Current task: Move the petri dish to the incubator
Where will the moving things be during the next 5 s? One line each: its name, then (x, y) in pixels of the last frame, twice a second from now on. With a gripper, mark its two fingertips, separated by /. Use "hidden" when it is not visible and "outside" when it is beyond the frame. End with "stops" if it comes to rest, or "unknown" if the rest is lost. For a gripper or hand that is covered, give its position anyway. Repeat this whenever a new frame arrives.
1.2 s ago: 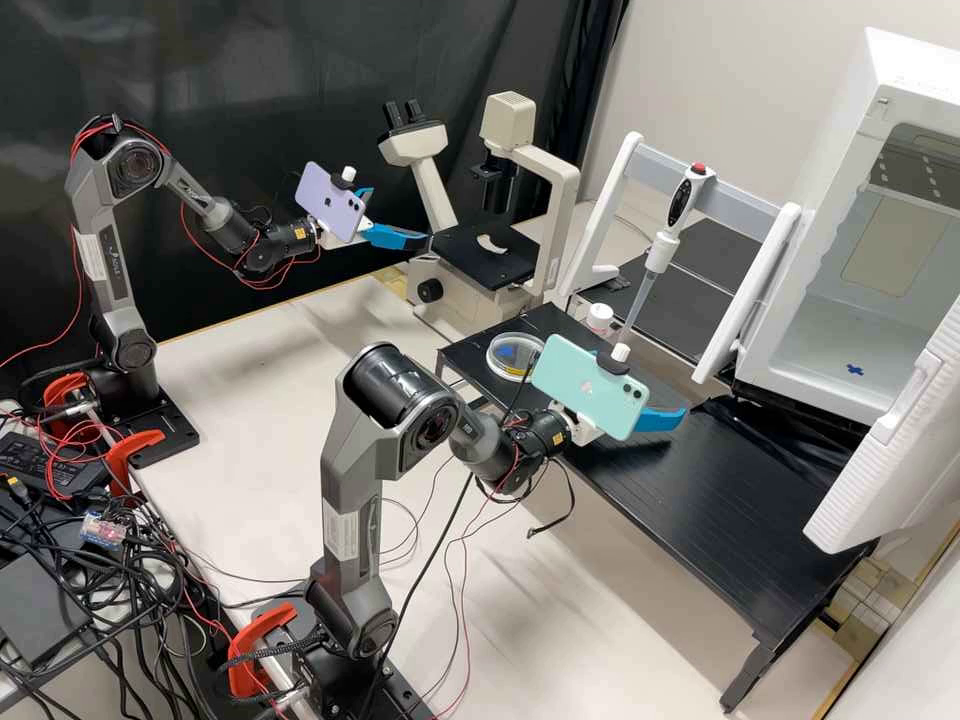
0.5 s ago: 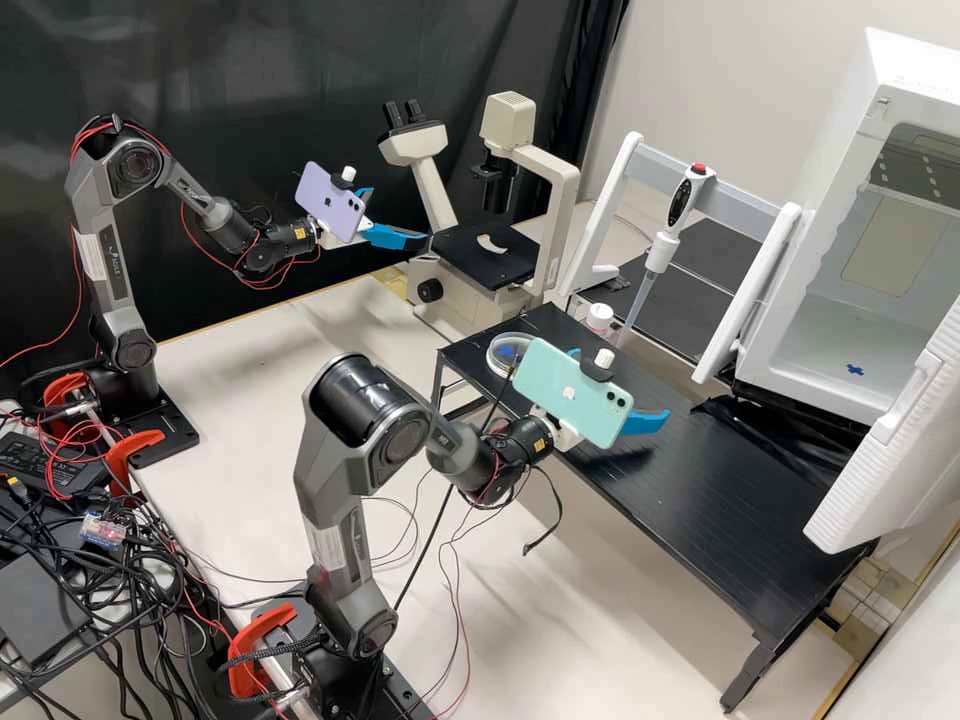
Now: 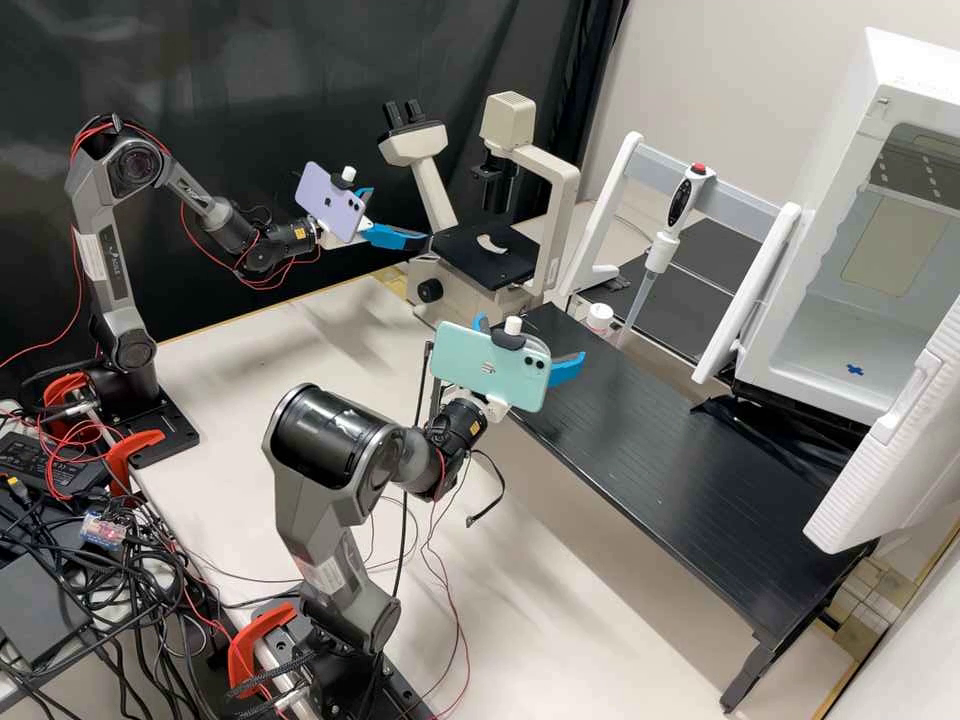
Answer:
clear petri dish: hidden hidden (521, 356) (525, 357) (537, 361) (573, 374) (694, 395) (793, 379) (839, 377) (849, 371) (857, 372)
robot's right gripper: (583, 357)/(500, 321) (553, 367)/(489, 345) (557, 368)/(504, 346) (560, 367)/(506, 345) (562, 369)/(509, 345) (601, 390)/(549, 360) (731, 429)/(680, 381) (833, 398)/(780, 347) (884, 407)/(833, 355) (884, 396)/(835, 349) (903, 406)/(839, 350)

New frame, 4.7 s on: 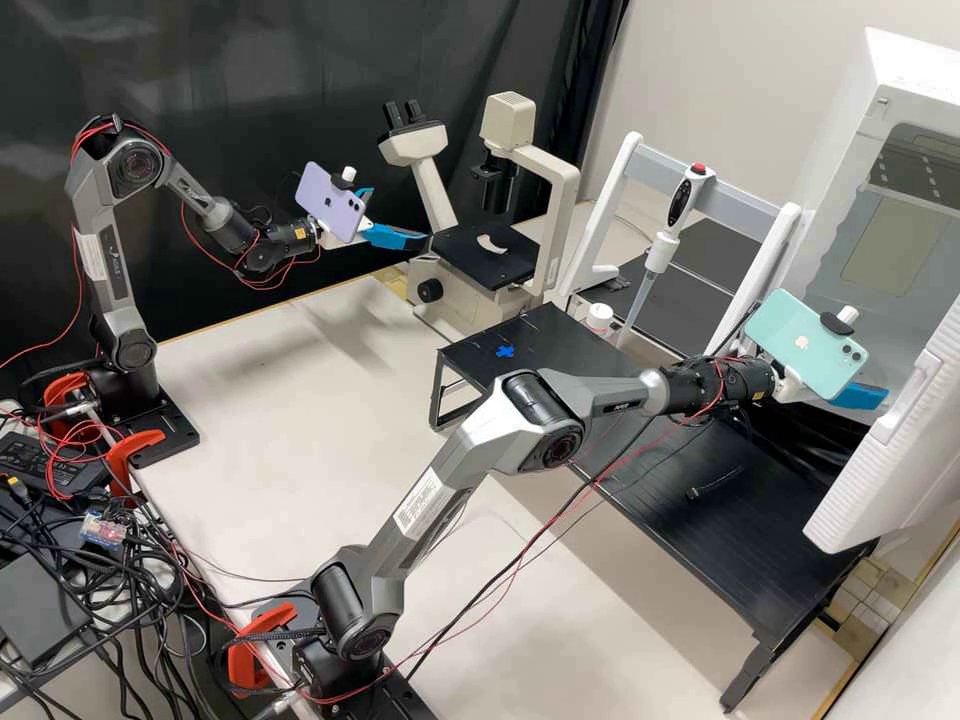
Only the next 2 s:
robot's right gripper: (889, 393)/(839, 349) (903, 413)/(830, 352) (897, 418)/(824, 356) (888, 427)/(813, 359) (811, 424)/(732, 354)

